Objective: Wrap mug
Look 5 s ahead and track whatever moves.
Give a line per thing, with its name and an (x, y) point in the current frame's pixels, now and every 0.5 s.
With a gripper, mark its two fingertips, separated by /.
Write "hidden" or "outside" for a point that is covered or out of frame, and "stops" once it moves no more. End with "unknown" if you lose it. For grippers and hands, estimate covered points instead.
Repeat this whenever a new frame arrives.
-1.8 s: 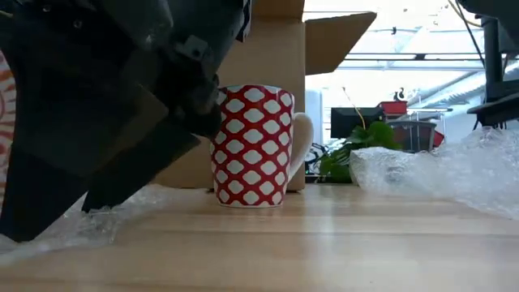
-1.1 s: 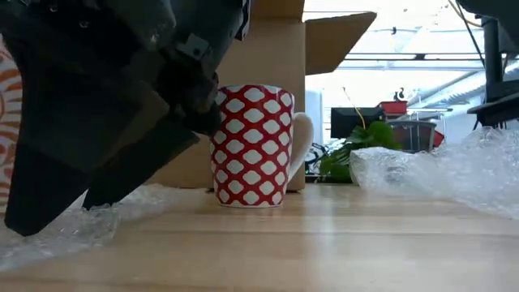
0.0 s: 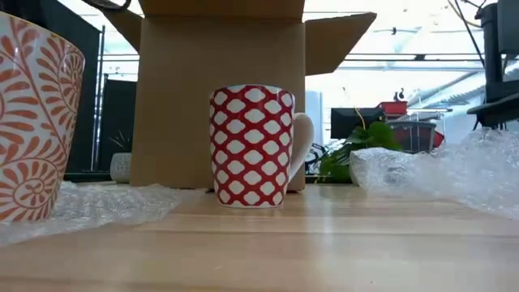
orange floral mug: (26, 118) (19, 118) (15, 118) hidden hidden hidden hidden hidden hidden hidden hidden
right gripper: outside outside (0, 150)/(63, 163) (20, 211)/(90, 199) (53, 201)/(110, 192) (57, 200)/(111, 191) (54, 197)/(109, 189) (50, 197)/(107, 191) (20, 71)/(84, 101) outside outside

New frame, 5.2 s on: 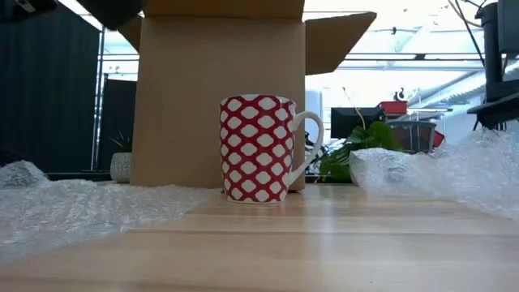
right gripper: outside outside outside outside (8, 54)/(12, 56) (73, 62)/(104, 80) (74, 64)/(102, 81) (74, 67)/(100, 83) (70, 52)/(95, 66) (45, 77)/(68, 83) (4, 267)/(6, 268)

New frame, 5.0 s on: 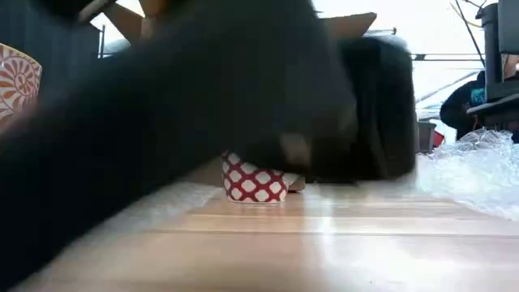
orange floral mug: (7, 120) (3, 138) (2, 122) hidden hidden hidden hidden hidden hidden hidden hidden
clear bubble wrap sheet: (81, 217) (93, 148) (79, 123) (79, 123) (79, 123) (80, 124) (83, 127) (83, 129) (81, 128) (84, 132) (84, 132)
right gripper: (0, 284)/(0, 284) (39, 127)/(58, 130) outside outside outside outside (0, 37)/(12, 35) (0, 43)/(16, 39) (0, 45)/(18, 41) stops

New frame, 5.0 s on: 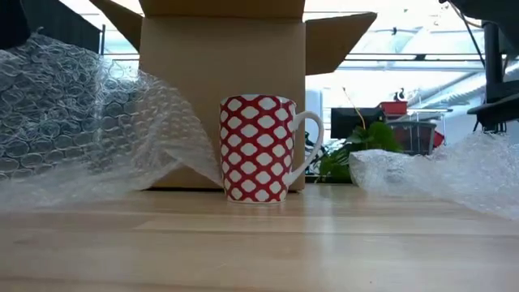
clear bubble wrap sheet: (84, 132) (82, 129) (80, 126) (78, 123) (75, 124) (71, 127) (71, 128) (70, 130) (69, 133) (72, 132) (70, 138)
right gripper: (0, 48)/(19, 43) (0, 36)/(10, 32) (0, 26)/(3, 23) outside outside outside outside outside outside outside outside

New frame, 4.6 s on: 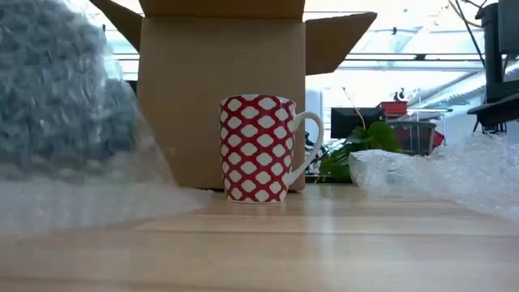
clear bubble wrap sheet: (73, 131) (69, 141) (70, 150) (76, 160) (74, 175) (73, 175) (73, 175) (73, 175) (73, 175) (76, 177) (77, 179)
right gripper: outside outside outside (32, 0)/(105, 13) outside outside outside outside outside outside (62, 49)/(131, 81)

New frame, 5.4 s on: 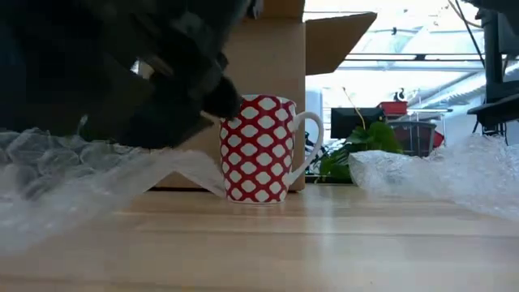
red and white patterned mug: (262, 148) (262, 148) (262, 148) (262, 148) (262, 148) (262, 148) (283, 144) (319, 116) (358, 130) (398, 144) (430, 156)
clear bubble wrap sheet: (78, 180) (105, 198) (105, 185) (105, 182) (105, 182) (105, 182) (99, 179) (96, 191) (96, 193) stops
right gripper: (16, 170)/(109, 166) (81, 250)/(170, 209) (152, 42)/(193, 59) (296, 0)/(290, 31) (361, 6)/(330, 38) (292, 65)/(264, 88) (278, 163)/(266, 152) (314, 133)/(298, 126) (351, 145)/(337, 138) (389, 156)/(376, 151) (419, 165)/(407, 161)

